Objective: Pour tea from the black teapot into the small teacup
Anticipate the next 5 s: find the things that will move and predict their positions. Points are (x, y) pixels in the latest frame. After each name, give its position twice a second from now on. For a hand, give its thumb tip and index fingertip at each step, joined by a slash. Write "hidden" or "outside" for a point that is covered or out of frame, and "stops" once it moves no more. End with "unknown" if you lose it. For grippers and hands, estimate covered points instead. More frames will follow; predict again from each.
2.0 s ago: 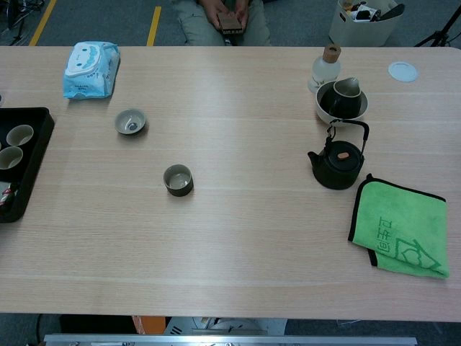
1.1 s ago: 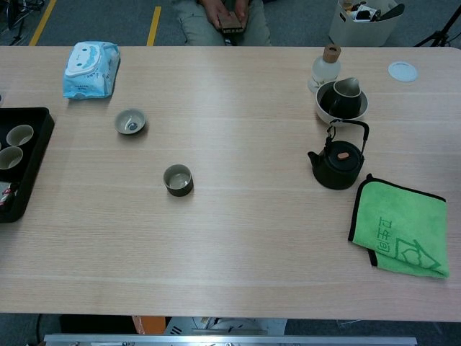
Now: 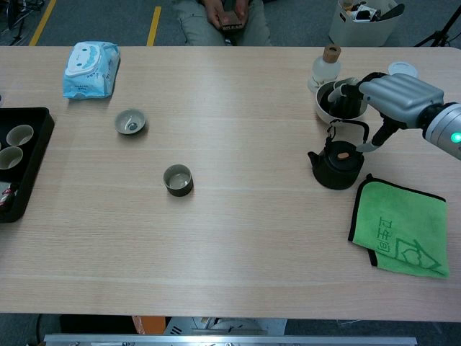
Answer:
black teapot: (339, 160) (339, 160) (338, 163) (338, 166) (338, 168) (338, 169) (338, 169) (338, 169) (336, 173) (335, 178) (337, 176)
right robot hand: (357, 149)/(329, 99) (353, 152)/(325, 105) (356, 161)/(327, 112) (373, 179)/(344, 124) (366, 185)/(337, 133) (363, 198)/(337, 156) (361, 209)/(337, 170) (361, 220)/(337, 182) (356, 222)/(344, 195) (348, 210)/(360, 196) (345, 196)/(370, 179)

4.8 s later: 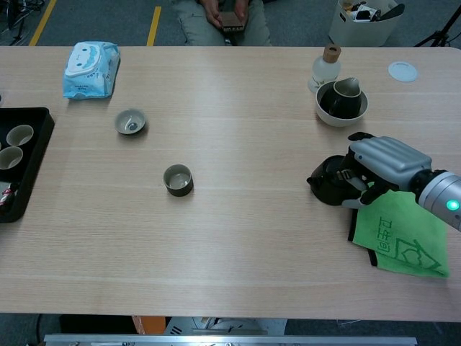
black teapot: (335, 180) (339, 172) (349, 156) (363, 136) (370, 129) (376, 122) (388, 117) (407, 112) (406, 105) (403, 102) (397, 102)
left robot hand: outside outside outside outside outside outside outside outside (1, 167)/(23, 127) (51, 182)/(79, 144) (86, 188)/(111, 153)
right robot hand: (343, 204)/(366, 189) (347, 185)/(376, 165) (349, 158)/(389, 138) (351, 127)/(403, 113) (358, 109)/(410, 104) (369, 95)/(418, 95) (377, 96)/(427, 89) (389, 94)/(438, 85) (390, 84)/(442, 76) (389, 78)/(444, 70) (384, 75)/(440, 69)

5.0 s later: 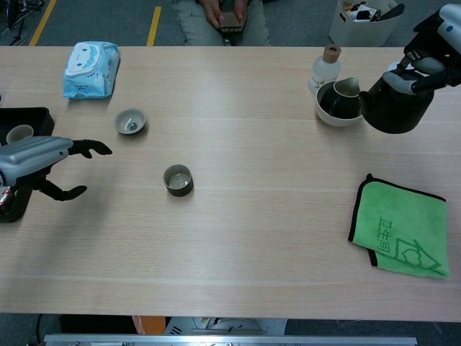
black teapot: (397, 102) (386, 107) (385, 107) (386, 107) (388, 106) (391, 105) (394, 105) (395, 106) (397, 106) (396, 105) (384, 105)
small dark teacup: (178, 180) (178, 180) (178, 180) (178, 180) (177, 182) (177, 185) (184, 185) (199, 181) (210, 180) stops
left robot hand: (86, 188)/(111, 153) (110, 190)/(126, 157) (136, 194)/(161, 149) (151, 196)/(176, 157) (163, 197)/(186, 165) (167, 195)/(187, 170) (174, 195)/(193, 171) (189, 192)/(208, 167) (201, 191)/(219, 166) (200, 188)/(222, 146) (169, 167)/(192, 121)
right robot hand: (384, 75)/(440, 69) (375, 80)/(431, 75) (374, 79)/(430, 74) (376, 78)/(432, 73) (379, 77)/(435, 72) (382, 76)/(439, 71) (384, 76)/(441, 71) (386, 76)/(444, 71) (387, 75)/(446, 70) (388, 74)/(447, 69) (373, 76)/(430, 71)

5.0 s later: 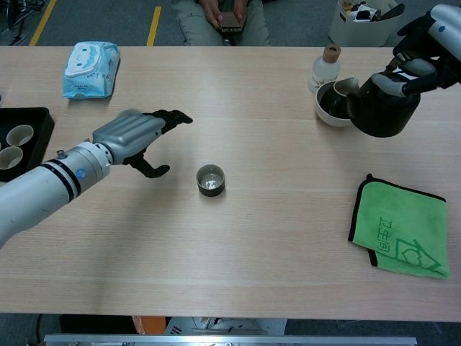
black teapot: (384, 105) (342, 115) (311, 124) (289, 137) (266, 144) (253, 146) (242, 143) (238, 144) (239, 144) (240, 143) (241, 140)
left robot hand: (169, 167)/(192, 121) (108, 133)/(127, 78) (45, 128)/(63, 54) (20, 128)/(28, 58) (6, 129)/(11, 57) (1, 130)/(6, 55) (0, 130)/(2, 55) (0, 131)/(1, 57) stops
right robot hand: (373, 76)/(430, 71) (328, 91)/(379, 83) (291, 105)/(337, 96) (267, 122)/(306, 112) (243, 132)/(277, 121) (228, 139)/(256, 127) (215, 141)/(240, 129) (210, 146)/(231, 132) (211, 149)/(230, 135) (212, 149)/(230, 134) (214, 146)/(231, 132)

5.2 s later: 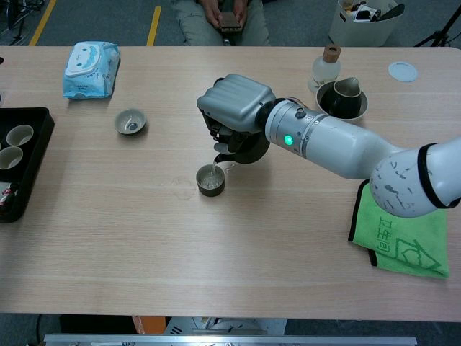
black teapot: (242, 138) (238, 142) (239, 146) (242, 146) (270, 134) (297, 137) (298, 148) (297, 154) (294, 157) (290, 157) (285, 154)
left robot hand: (0, 133)/(4, 60) (0, 133)/(1, 58) (0, 133)/(1, 58) (1, 132)/(5, 59) (8, 132)/(11, 62) (18, 134)/(21, 68) (25, 137)/(30, 73) (28, 141)/(32, 77) stops
right robot hand: (215, 146)/(231, 131) (210, 148)/(228, 134) (213, 152)/(233, 138) (218, 147)/(242, 134) (248, 128)/(278, 117) (277, 129)/(307, 119) (281, 139)/(310, 130) (280, 146)/(308, 137) (279, 149)/(307, 142) (278, 159)/(301, 144) (279, 161)/(293, 145)

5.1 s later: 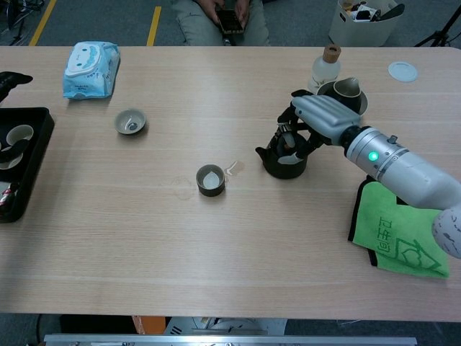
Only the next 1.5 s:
left robot hand: (27, 141)/(32, 79) (30, 142)/(34, 79) (27, 138)/(33, 75) (12, 136)/(14, 69)
right robot hand: (279, 161)/(292, 146) (281, 162)/(280, 142) (287, 147)/(275, 110) (365, 123)/(351, 72)

